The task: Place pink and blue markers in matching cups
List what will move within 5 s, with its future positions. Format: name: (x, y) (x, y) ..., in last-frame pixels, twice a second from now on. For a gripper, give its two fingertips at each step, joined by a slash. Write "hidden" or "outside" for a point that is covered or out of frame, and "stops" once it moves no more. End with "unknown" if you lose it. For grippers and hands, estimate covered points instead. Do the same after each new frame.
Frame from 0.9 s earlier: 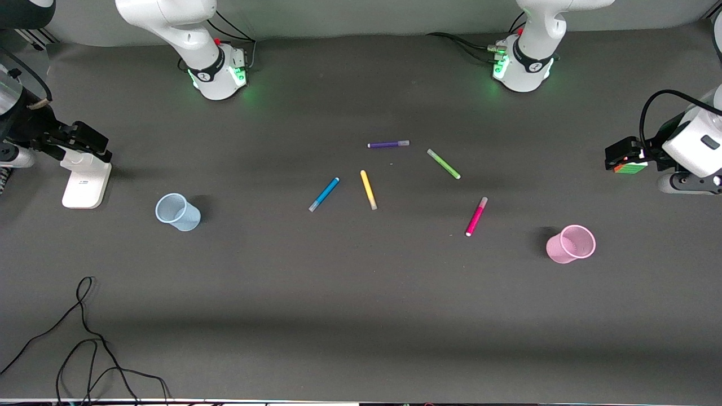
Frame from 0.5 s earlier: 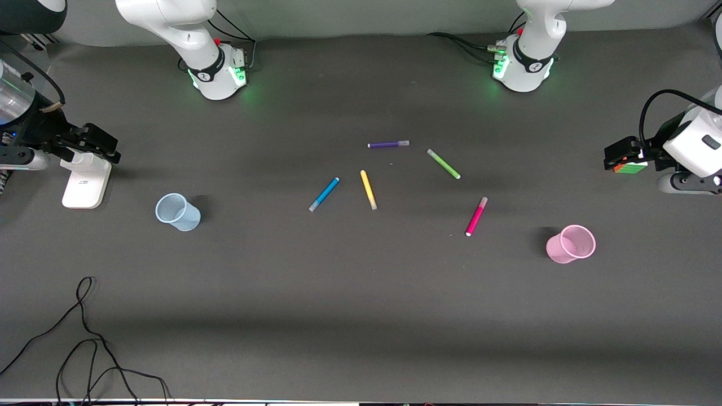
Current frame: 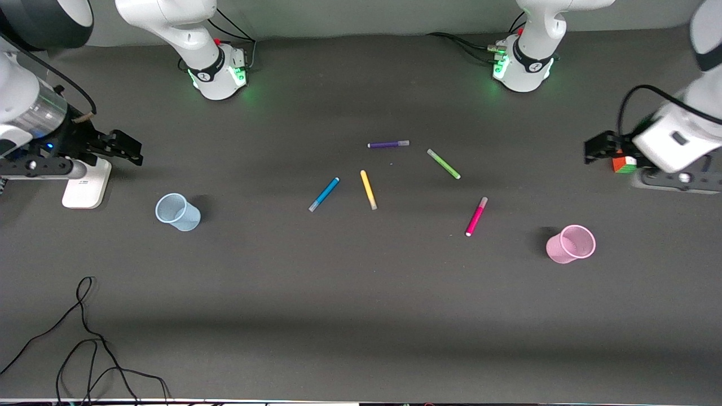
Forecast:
blue marker: (324, 194) (324, 194) (324, 194) (324, 194) (324, 194) (324, 193) (324, 194) (325, 199) (278, 221) (231, 231) (196, 222)
pink marker: (476, 217) (476, 217) (476, 217) (476, 217) (476, 217) (477, 217) (482, 218) (497, 219) (557, 210) (592, 208) (587, 218)
robot's left gripper: (588, 160)/(635, 164) (527, 141)/(572, 153) (510, 166)/(550, 178) (484, 187)/(518, 198) (467, 195)/(495, 206) (468, 199)/(492, 208) (479, 206)/(485, 209) (493, 202)/(498, 204) (562, 189)/(569, 189) (586, 188)/(593, 188) (590, 201)/(596, 201)
robot's right gripper: (98, 162)/(140, 162) (140, 174)/(176, 173) (228, 188)/(260, 191) (277, 207)/(303, 215) (303, 204)/(327, 215) (309, 202)/(329, 211) (316, 202)/(320, 204) (316, 206)/(321, 209) (280, 229)/(285, 232) (186, 249)/(191, 254) (131, 252)/(135, 257)

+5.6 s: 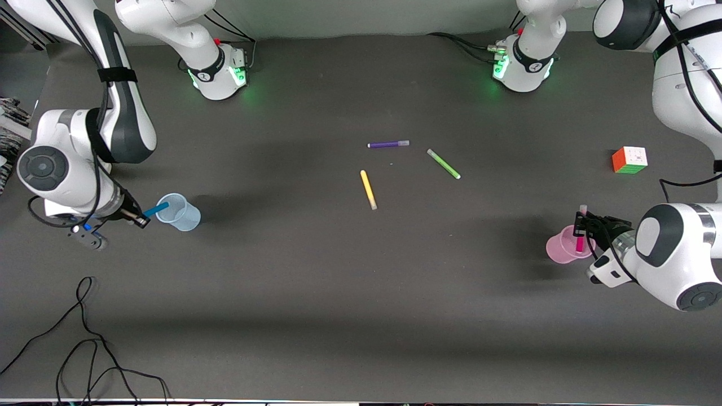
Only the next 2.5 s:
blue marker: (152, 211) (164, 213) stops
robot's left gripper: (578, 215)/(586, 214) (578, 227)/(611, 225) (626, 219)/(669, 215) (626, 198)/(672, 194) (614, 180)/(664, 178) (608, 176)/(655, 175)
robot's right gripper: (136, 215)/(141, 219) (150, 216)/(155, 219) (145, 213)/(162, 223) (119, 216)/(151, 228) (81, 193)/(118, 198) (44, 150)/(84, 154)

